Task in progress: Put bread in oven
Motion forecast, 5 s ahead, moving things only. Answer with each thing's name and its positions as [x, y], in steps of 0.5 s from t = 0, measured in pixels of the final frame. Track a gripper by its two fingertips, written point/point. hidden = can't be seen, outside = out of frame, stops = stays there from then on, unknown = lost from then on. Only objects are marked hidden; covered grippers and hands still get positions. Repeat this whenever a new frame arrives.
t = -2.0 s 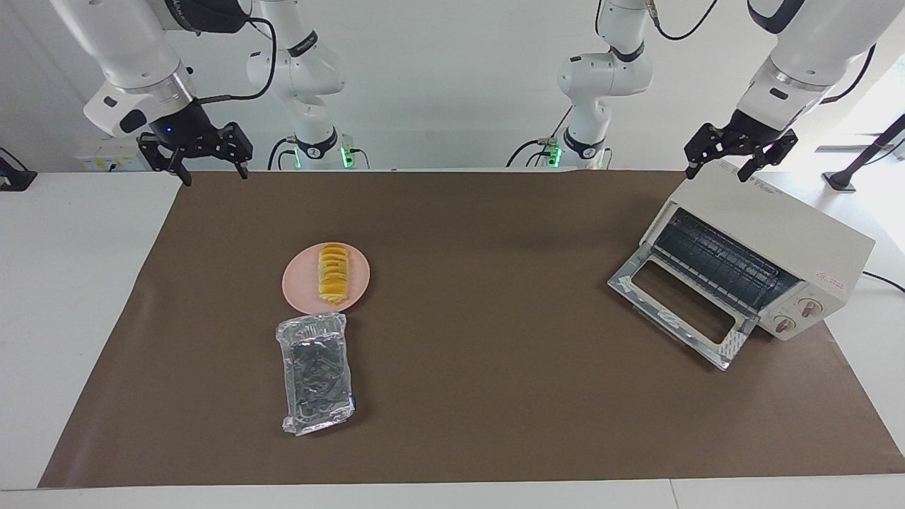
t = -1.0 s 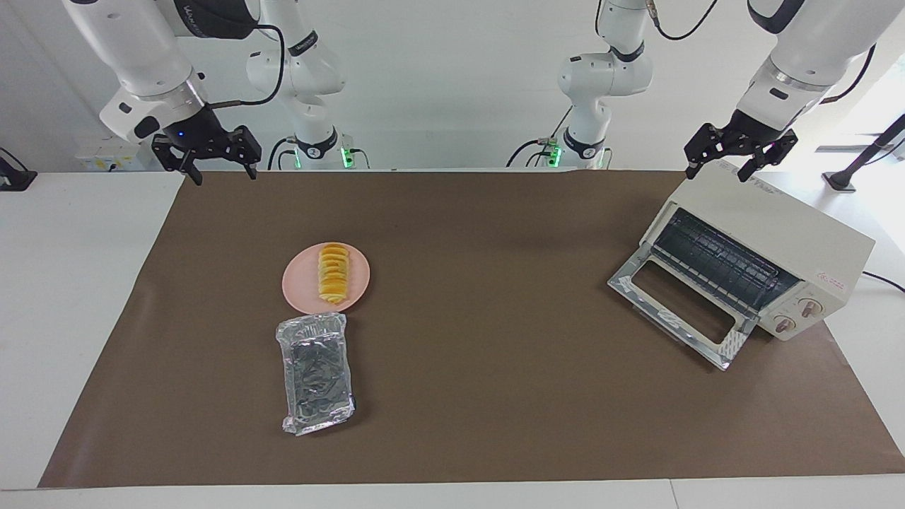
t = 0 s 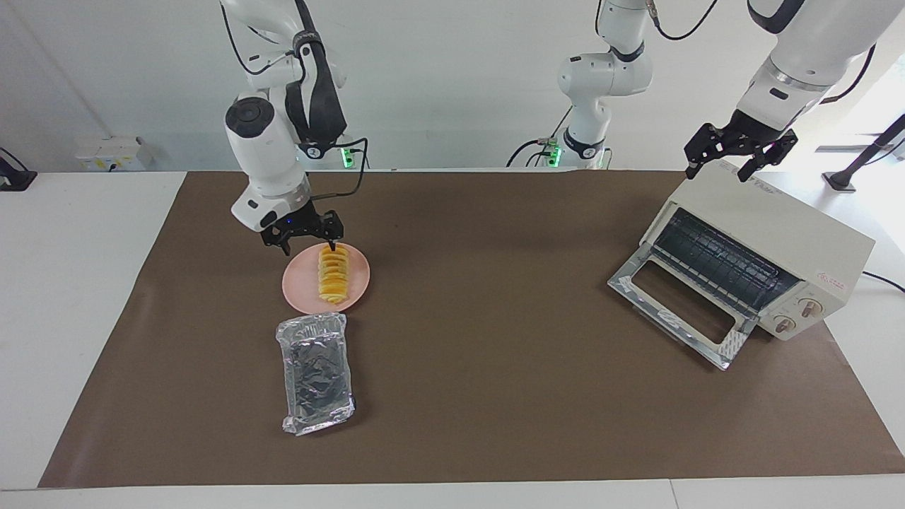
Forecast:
yellow ridged bread: [334, 273] [334, 273] [335, 273] [335, 273] [330, 273] [322, 282] [314, 322] [315, 359] [315, 367] [310, 369] [308, 370]
robot's right gripper: [289, 252]/[331, 248] [309, 282]/[348, 278] [317, 285]/[354, 281] [329, 287]/[344, 285] [328, 278]/[334, 277] [319, 286]/[326, 285] [304, 332]/[311, 331] [310, 371]/[317, 370] [309, 385]/[316, 384] [293, 382]/[331, 372] [281, 371]/[326, 360]

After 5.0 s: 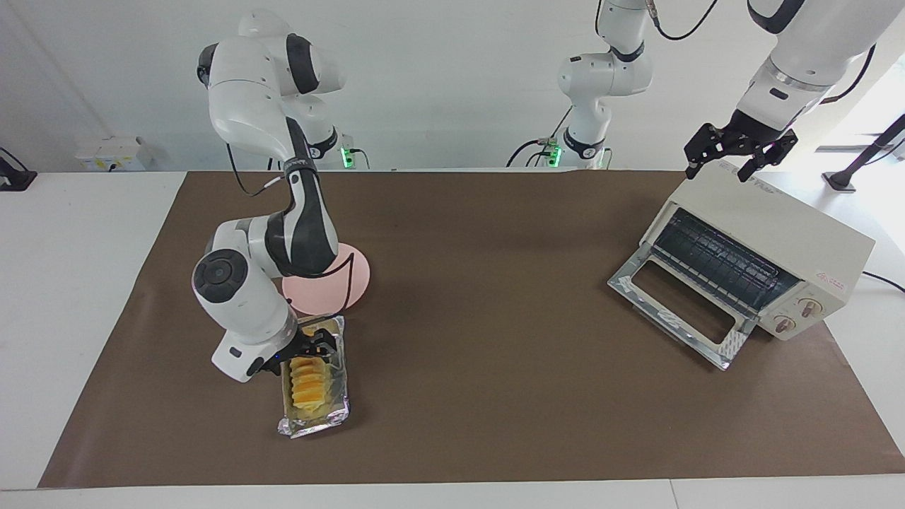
yellow ridged bread: [308, 370] [307, 371] [304, 372] [300, 371] [301, 366] [334, 343] [421, 310] [494, 290] [505, 293] stops
aluminium foil tray: [312, 376] [312, 376] [310, 376] [307, 375] [309, 370] [345, 346] [436, 314] [509, 293] [517, 296] stops
robot's right gripper: [279, 371]/[324, 360] [256, 379]/[301, 367] [265, 382]/[293, 373] [282, 377]/[283, 376] [283, 372]/[284, 372] [307, 348]/[308, 347] [407, 312]/[408, 312] [484, 289]/[485, 289] [487, 296]/[488, 296] [486, 292]/[498, 290] [457, 292]/[496, 286]

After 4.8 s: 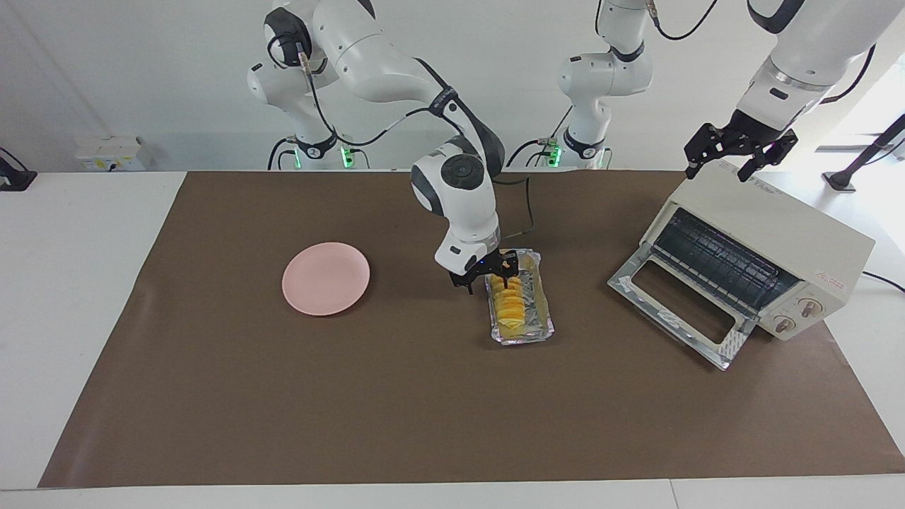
robot's left gripper: [693, 175]/[741, 177] [693, 175]/[741, 177] [693, 175]/[741, 177] [692, 175]/[740, 177] [689, 176]/[738, 178] [584, 203]/[632, 204] [478, 258]/[521, 255] [462, 284]/[499, 283] [463, 293]/[495, 291] [466, 296]/[491, 295] [480, 298]/[485, 298]
robot's right gripper: [473, 293]/[503, 288] [413, 291]/[456, 289] [320, 289]/[366, 281] [257, 268]/[304, 257] [220, 233]/[270, 222] [199, 186]/[251, 178] [196, 183]/[247, 177] [186, 175]/[237, 172] stops

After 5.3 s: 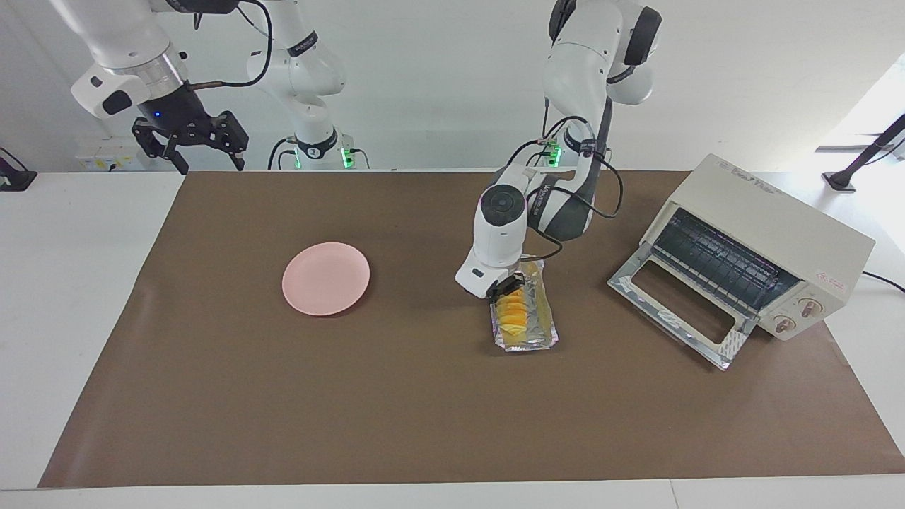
yellow ridged bread: [512, 303] [566, 299] [631, 297] [673, 289] [695, 275] [698, 272] [706, 271] [712, 269] [715, 264] stops
aluminium foil tray: [522, 303] [579, 300] [643, 297] [682, 286] [703, 272] [707, 269] [713, 269] [718, 267] stops
robot's left gripper: [491, 302]/[492, 302] [536, 304]/[537, 303] [622, 310]/[622, 310] [655, 305]/[655, 304] [675, 285]/[675, 285] [680, 281]/[681, 280] [694, 284]/[694, 283] [701, 281]/[701, 280] [699, 281]/[707, 271] [692, 294]/[717, 266] [689, 295]/[718, 268]

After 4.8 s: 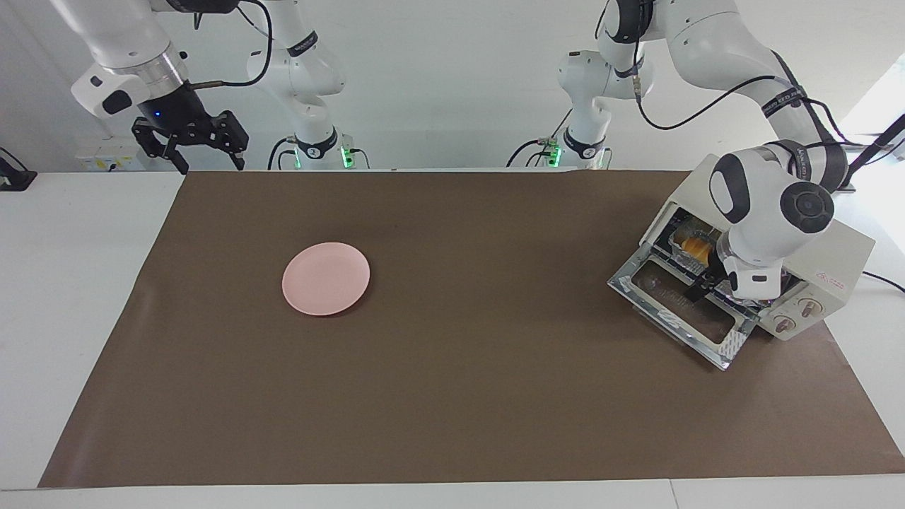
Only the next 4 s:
robot's left gripper: [691, 295]/[717, 267] [696, 284]/[730, 263] [737, 245]/[779, 232] [749, 200]/[791, 192] [712, 199]/[757, 195] [684, 199]/[731, 197] [673, 197]/[721, 197] stops

